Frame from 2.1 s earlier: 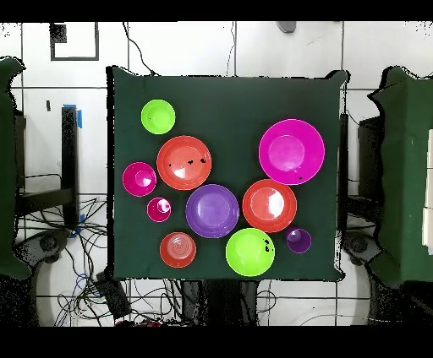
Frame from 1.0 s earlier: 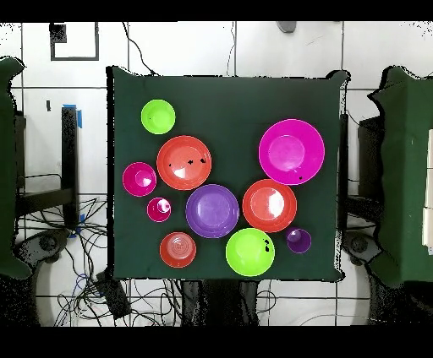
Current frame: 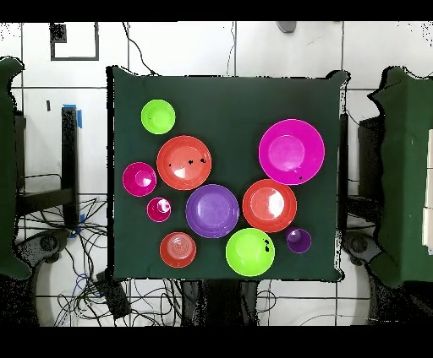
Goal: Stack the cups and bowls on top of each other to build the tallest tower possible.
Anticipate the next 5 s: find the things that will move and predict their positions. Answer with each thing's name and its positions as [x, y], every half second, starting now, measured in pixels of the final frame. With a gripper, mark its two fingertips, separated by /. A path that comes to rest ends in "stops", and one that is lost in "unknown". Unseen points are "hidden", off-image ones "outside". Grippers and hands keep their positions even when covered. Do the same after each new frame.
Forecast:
gripper: [190, 352]/outside [207, 350]/[233, 356] [222, 339]/[247, 349] [233, 333]/[258, 341] [236, 327]/[260, 335] [245, 318]/[268, 326] [262, 307]/[283, 316] [277, 293]/[298, 301] [284, 276]/[303, 282] [276, 262]/[294, 267] [273, 266]/[289, 272]

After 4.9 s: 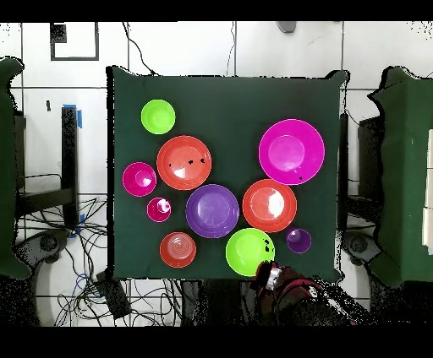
gripper: [275, 262]/[292, 267] [265, 273]/[280, 278] [253, 280]/[268, 283] [247, 283]/[261, 284] [242, 283]/[256, 282] [245, 277]/[259, 278] [235, 298]/[251, 299] [221, 328]/[241, 327] [205, 338]/[230, 337] outside/[167, 353] outside

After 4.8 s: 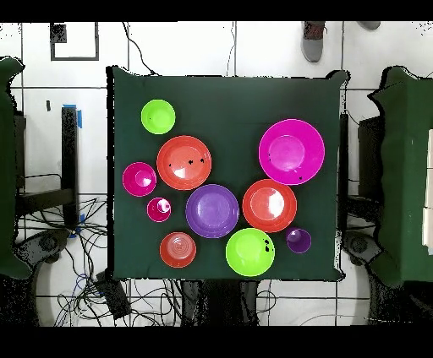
gripper: outside outside/[135, 356] [155, 348]/[184, 351] [194, 344]/[222, 348] [243, 345]/[270, 346] [281, 347]/[307, 347] [304, 346]/[329, 345] [324, 345]/[347, 344] [347, 341]/[370, 339] [385, 330]/[408, 327] [417, 318]/outside

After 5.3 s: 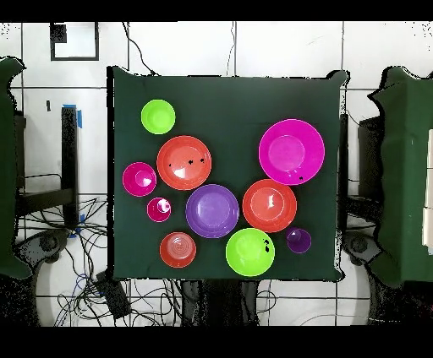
gripper: [431, 308]/outside outside outside outside outside [421, 295]/outside [384, 301]/[408, 292] [362, 303]/[386, 294] [358, 306]/[383, 297] [365, 310]/[389, 303] [395, 304]/[418, 297]

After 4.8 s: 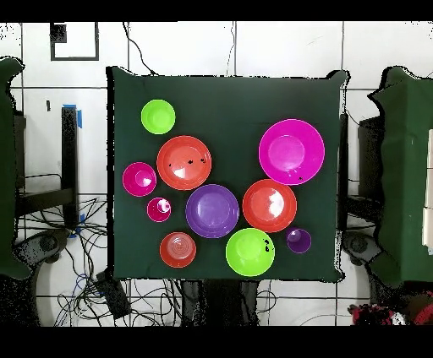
gripper: [379, 306]/[403, 299] [416, 299]/outside [411, 283]/outside [391, 265]/[410, 261] [371, 266]/[388, 262] [355, 265]/[370, 259] [338, 262]/[351, 256] [327, 260]/[339, 254] [310, 259]/[322, 251] [295, 255]/[307, 247] [285, 252]/[298, 246]

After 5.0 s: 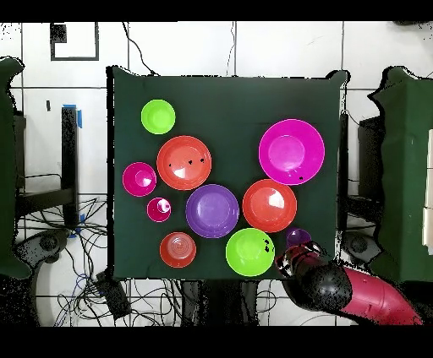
gripper: [286, 252]/[298, 246] [279, 251]/[291, 245] [268, 251]/[280, 245] [253, 246]/[265, 240] [241, 245]/[253, 239] [237, 246]/[248, 241] [239, 243]/[251, 238] [241, 243]/[253, 238] [247, 239]/[259, 234] [246, 238]/[258, 233] [237, 242]/[249, 236]

